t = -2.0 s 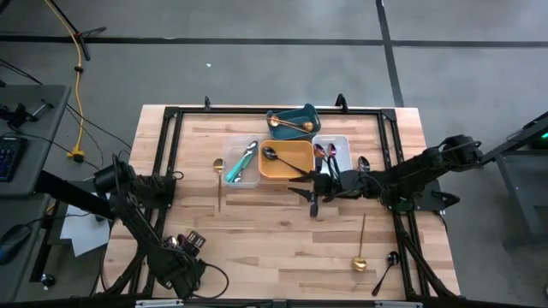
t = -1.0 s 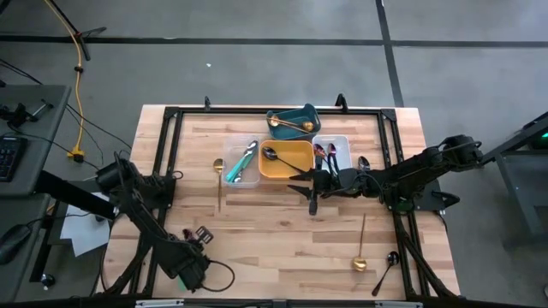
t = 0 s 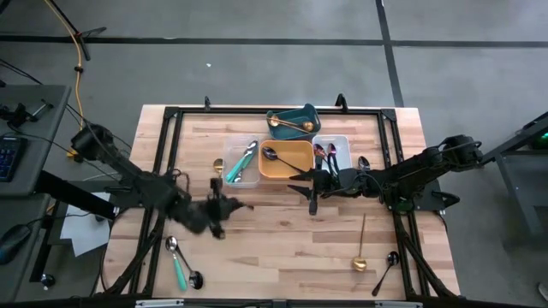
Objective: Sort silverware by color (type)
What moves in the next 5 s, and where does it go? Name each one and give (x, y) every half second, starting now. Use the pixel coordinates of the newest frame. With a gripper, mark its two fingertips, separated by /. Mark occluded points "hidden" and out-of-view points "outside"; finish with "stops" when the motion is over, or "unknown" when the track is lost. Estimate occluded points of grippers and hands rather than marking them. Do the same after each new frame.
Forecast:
iridescent spoon: (241, 203) (249, 177) (255, 180) (271, 187) (281, 190) (284, 189) (287, 188) (293, 185) (311, 177) (316, 174) (329, 169)
robot's left gripper: (242, 205)/(242, 205) (252, 178)/(252, 178) (257, 180)/(257, 180) (273, 187)/(273, 187) (283, 190)/(283, 190) (285, 189)/(285, 189) (285, 188)/(285, 189) (278, 186)/(279, 193) (254, 172)/(255, 180) (244, 168)/(245, 176) (244, 168)/(245, 176)
robot's right gripper: (288, 185)/(289, 179) (288, 185)/(289, 179) (288, 185)/(289, 179) (284, 189)/(285, 180) (282, 193)/(282, 181) (280, 189)/(280, 182) (279, 188)/(279, 187) (287, 183)/(287, 182) (310, 173)/(311, 172) (312, 169)/(312, 168) (327, 153)/(327, 153)

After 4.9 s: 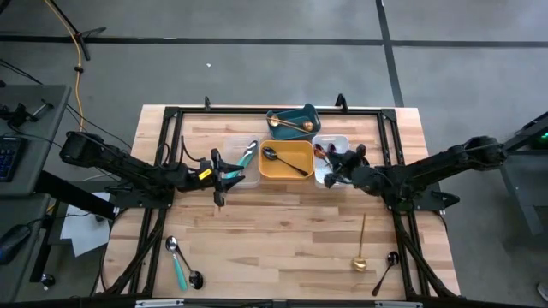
robot's right gripper: (326, 152)/(326, 152) (331, 159)/(332, 158) (330, 160)/(333, 158) (320, 156)/(324, 153) (294, 188)/(294, 182) stops

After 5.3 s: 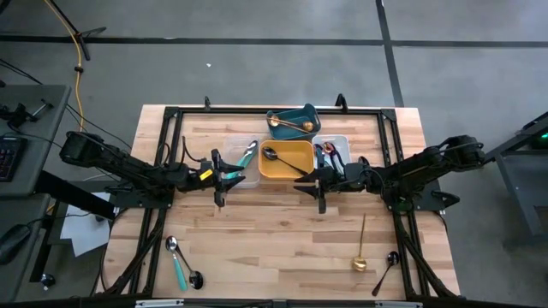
gold round spoon: (360, 246) (360, 246) (360, 246) (360, 246) hidden hidden (356, 242) hidden (289, 201) (270, 186) (267, 188)
robot's left gripper: (244, 169)/(246, 177) (245, 169)/(246, 177) (245, 170)/(246, 178) (246, 173)/(246, 181) (246, 173)/(246, 181) (246, 173)/(246, 181) (246, 173)/(246, 181) (246, 173)/(246, 181) (245, 173)/(246, 181) (251, 171)/(252, 179) (265, 181)/(265, 189)
robot's right gripper: (294, 187)/(294, 182) (295, 196)/(295, 191) (339, 232)/(342, 229) (361, 247)/(365, 246) (360, 246)/(365, 245) (360, 246)/(365, 245) (361, 245)/(362, 245) (326, 239)/(326, 238) (285, 198)/(286, 198) (266, 185)/(266, 184) (265, 189)/(265, 189)

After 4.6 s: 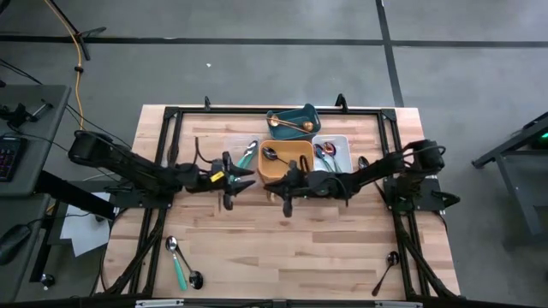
gold round spoon: (267, 187) (267, 188) (265, 187) (254, 184) (243, 181) (243, 181) (243, 181) (243, 181) (243, 181) (251, 170) (262, 157)
robot's left gripper: (254, 173)/(255, 181) (267, 182)/(267, 190) (268, 187)/(268, 188) (252, 176)/(252, 177) (241, 173)/(241, 174) (241, 172)/(241, 173) (241, 172)/(241, 173) (241, 172)/(241, 173) (241, 172)/(241, 173) (241, 172)/(241, 173) (243, 167)/(243, 168)
robot's right gripper: (265, 187)/(265, 187) (265, 190)/(265, 189) (265, 191)/(265, 190) (274, 183)/(276, 179) (306, 170)/(308, 167) (312, 173)/(313, 170) stops

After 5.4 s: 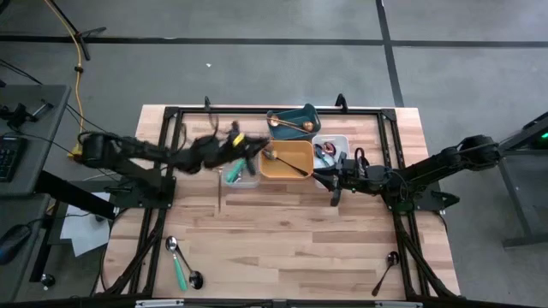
gold round spoon: (270, 146) (278, 139) (286, 131) (292, 125) stops
robot's left gripper: (268, 140)/(268, 141) (297, 104)/(297, 105) (305, 107)/(306, 108) (306, 108)/(307, 110) (306, 110)/(309, 114) (289, 112)/(291, 116) (255, 167)/(255, 167) (246, 174)/(246, 175) stops

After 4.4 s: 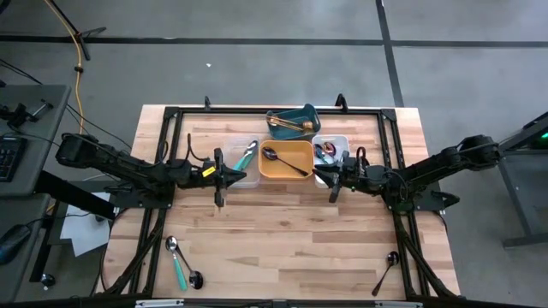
gold oval spoon: (219, 181) (219, 181) (219, 181) (219, 181) (219, 181) (219, 181) (213, 185) hidden (220, 212) stops
robot's left gripper: (246, 174)/(246, 175) (247, 176)/(247, 176) (245, 195)/(245, 195) (234, 209)/(231, 217) (221, 201)/(215, 204) (221, 194)/(215, 197) (217, 197)/(216, 198) (220, 213)/(220, 213) (235, 206)/(234, 206) (225, 204)/(224, 205) (222, 203)/(217, 210)

